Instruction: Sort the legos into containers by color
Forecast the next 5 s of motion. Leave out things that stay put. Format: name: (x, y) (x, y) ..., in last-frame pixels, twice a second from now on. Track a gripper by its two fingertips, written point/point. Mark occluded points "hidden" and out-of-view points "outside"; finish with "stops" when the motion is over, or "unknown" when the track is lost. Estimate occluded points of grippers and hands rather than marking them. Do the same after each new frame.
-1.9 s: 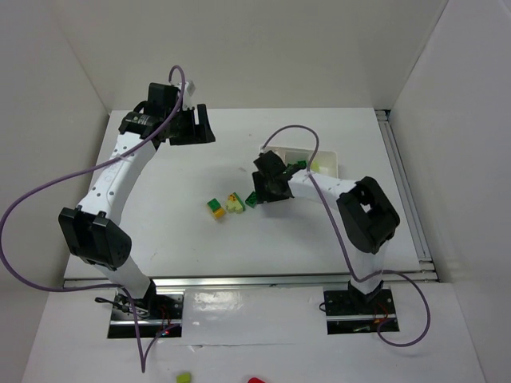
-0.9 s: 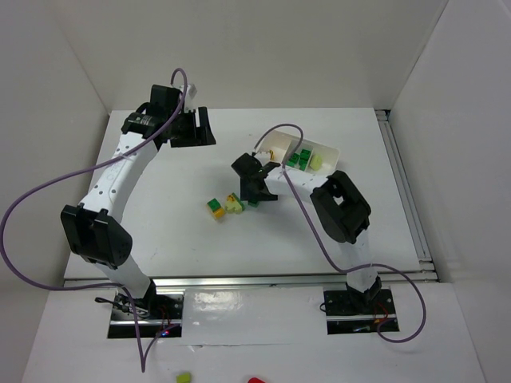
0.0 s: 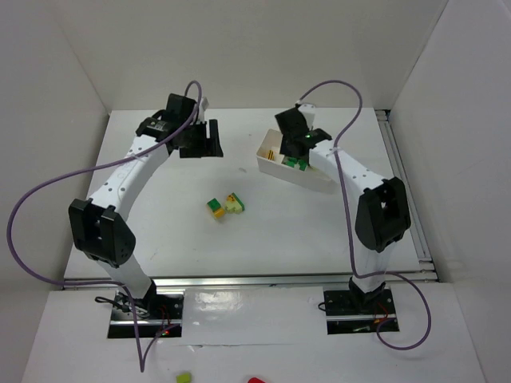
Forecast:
dark green square lego: (214, 205) (214, 205) (214, 205) (214, 205) (214, 205) (215, 203) (232, 161) (241, 156) (239, 154) (234, 154) (233, 158)
orange rounded printed lego: (218, 212) (218, 212) (218, 212) (218, 212) (218, 212) (219, 210) (239, 162) (250, 157) (249, 154) (245, 153) (244, 158)
lime green lego: (221, 217) (221, 217) (221, 217) (221, 217) (221, 217) (222, 216) (249, 165) (261, 159) (260, 155) (255, 154) (254, 159)
robot's left gripper: (201, 156)/(221, 155) (196, 187)/(218, 183) (198, 206)/(215, 201) (204, 205)/(225, 196) (209, 207)/(220, 202) (211, 206)/(219, 202) (233, 157)/(240, 156) (243, 153)/(246, 152) (240, 156)/(242, 153) (236, 155)/(238, 149) (236, 160)/(238, 154)
robot's right gripper: (288, 150)/(297, 152) (297, 146)/(313, 149) (298, 140)/(315, 144) (297, 147)/(315, 151) (299, 148)/(317, 151) (300, 151)/(318, 154) (288, 141)/(303, 143) (271, 149)/(282, 149) (269, 151)/(281, 148) (269, 180)/(281, 166) (261, 176)/(270, 157)

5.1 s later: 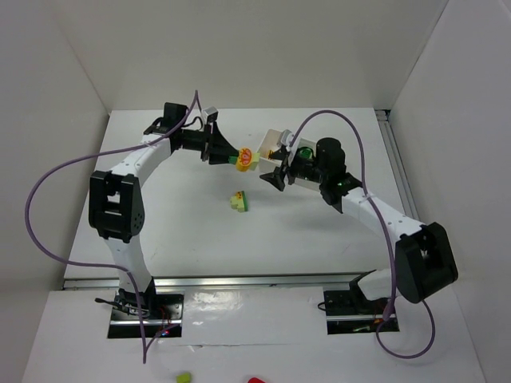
dark green square lego: (233, 160) (236, 162) (235, 161) (232, 158) (231, 156) (241, 160) (242, 160) (247, 156) (250, 150) (249, 149) (246, 150)
orange rounded printed lego: (244, 160) (247, 162) (247, 161) (242, 159) (241, 157) (252, 161) (252, 161) (257, 159) (259, 153) (259, 153) (266, 150)
lime green lego: (255, 160) (259, 163) (258, 162) (283, 164) (314, 164) (316, 167) (319, 172) stops
robot's left gripper: (237, 161)/(238, 155) (239, 163)/(241, 158) (238, 162)/(239, 157) (225, 153)/(227, 148) (233, 156)/(236, 152) (242, 160)/(246, 157) (244, 160)/(248, 157) (250, 160)/(251, 158) (253, 151)/(253, 149) stops
robot's right gripper: (260, 175)/(268, 157) (251, 170)/(256, 155) (252, 168)/(255, 158) (266, 167)/(270, 159) (306, 141)/(316, 139) (316, 153)/(328, 154) (309, 144)/(330, 144) (281, 149)/(293, 144) (270, 157)/(275, 154) (257, 148)/(261, 146) (267, 145)/(269, 145)

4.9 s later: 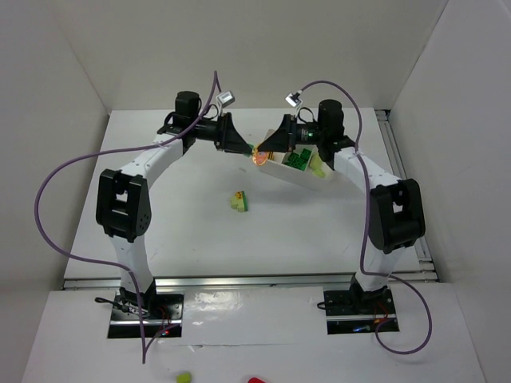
dark green square lego: (249, 150) (236, 148) (242, 152) (269, 147) (293, 154) (306, 159) (303, 161) stops
orange rounded printed lego: (260, 155) (281, 138) (280, 150) stops
robot's left gripper: (252, 153)/(252, 151) (238, 150)/(240, 148) (244, 154)/(247, 151) (269, 146)/(273, 145) (305, 158)/(309, 156) (312, 156)/(316, 154) (301, 150)/(307, 146) (298, 150)/(309, 144) (240, 153)/(255, 152) (186, 185)/(202, 177) (185, 181)/(202, 172)
robot's right gripper: (259, 147)/(261, 147) (281, 132)/(287, 134) (271, 134)/(287, 136) (333, 121)/(353, 127) (356, 138)/(377, 149) (360, 145)/(381, 157) (358, 146)/(379, 157) (355, 146)/(376, 157) (344, 148)/(365, 157) (249, 201)/(269, 194) (236, 201)/(255, 196)

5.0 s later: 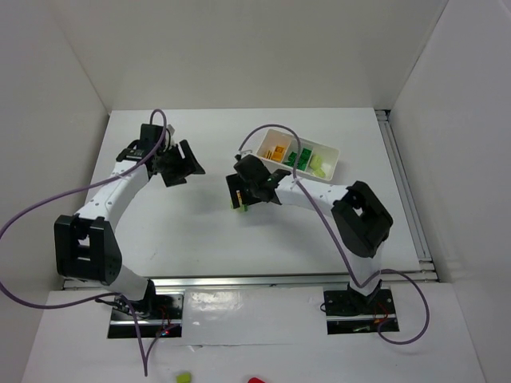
lime green lego: (234, 203) hidden (237, 203) (238, 195) (239, 192) (239, 194) (238, 192) (230, 185) (240, 160) (309, 150) (315, 160)
small orange lego: (239, 195) hidden hidden hidden (243, 184) hidden (251, 182) (254, 186) (253, 198) stops
lime green lego: (241, 207) (241, 207) hidden hidden hidden hidden hidden hidden (260, 206) stops
dark green flat lego: (244, 201) hidden hidden hidden hidden hidden hidden hidden (261, 200) stops
robot's left gripper: (186, 181)/(203, 172) (186, 179)/(202, 171) (189, 181)/(207, 174) (222, 198)/(234, 189) (234, 197)/(244, 191) (243, 195)/(248, 191) (242, 193)/(245, 190) (232, 186)/(235, 183) (239, 160)/(243, 158) (309, 149)/(314, 148) (318, 159)/(323, 157)
robot's right gripper: (235, 203)/(254, 197) (237, 207)/(253, 202) (241, 208)/(250, 205) (244, 200)/(253, 197) (246, 199)/(255, 196) (244, 200)/(253, 198) (250, 197)/(259, 195) (258, 199)/(267, 197) (260, 199)/(280, 195) (341, 155)/(364, 167) (349, 163)/(371, 175)

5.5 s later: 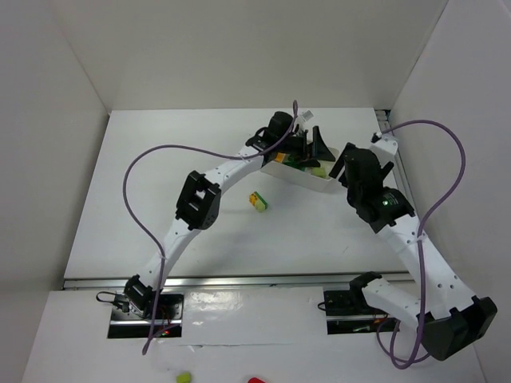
small orange lego: (253, 198) (253, 198) (253, 198) (253, 197) (254, 188) (254, 185) (254, 184) (243, 186) (229, 185) (222, 189) (221, 192)
lime green lego: (260, 206) (260, 206) hidden hidden hidden hidden hidden (267, 183) hidden (263, 211) (262, 210)
dark green flat lego: (261, 200) (261, 200) hidden hidden hidden hidden hidden (268, 176) (264, 190) (259, 203) (257, 206)
robot's left gripper: (320, 164)/(333, 159) (212, 130)/(231, 123) (183, 170)/(201, 161) (195, 172)/(209, 163) (236, 193)/(248, 185) (247, 187)/(255, 180) (255, 181)/(258, 179) (243, 184)/(245, 181) (227, 180)/(232, 177) (219, 193)/(224, 191) (216, 191)/(222, 190)
robot's right gripper: (341, 164)/(364, 174) (279, 199)/(300, 196) (257, 208)/(275, 201) (258, 207)/(267, 203) (259, 195)/(267, 192) (259, 195)/(267, 191) (259, 194)/(268, 190) (268, 188)/(277, 186) (263, 202)/(271, 200) (259, 215)/(276, 209) (254, 204)/(267, 195)

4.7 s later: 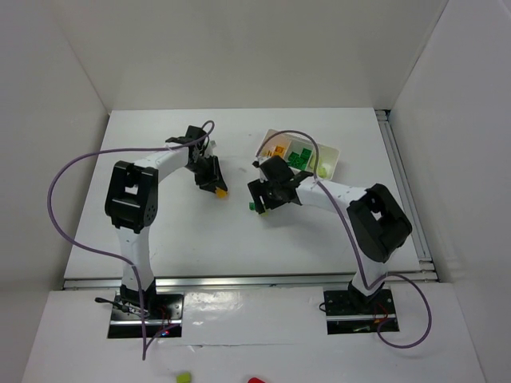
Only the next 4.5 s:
small orange lego: (221, 192) (220, 192) (218, 186) (217, 182) stops
lime green lego: (263, 211) (262, 210) (262, 209) (263, 210) (263, 210) (261, 208) (259, 202) (255, 193) stops
dark green flat lego: (257, 207) (257, 206) (258, 205) (260, 204) (260, 204) (261, 203) (260, 195) (259, 187) stops
robot's left gripper: (218, 192)/(223, 190) (216, 191)/(222, 190) (214, 188)/(220, 186) (215, 178)/(221, 176) (208, 185)/(223, 181) (208, 164)/(223, 160) (233, 193)/(248, 186) (250, 196)/(260, 190) stops
robot's right gripper: (257, 210)/(273, 203) (252, 204)/(263, 195) (253, 200)/(258, 197) (253, 205)/(265, 199) (254, 206)/(260, 201) (255, 204)/(259, 201) (255, 185)/(257, 185) (253, 182)/(255, 182) stops

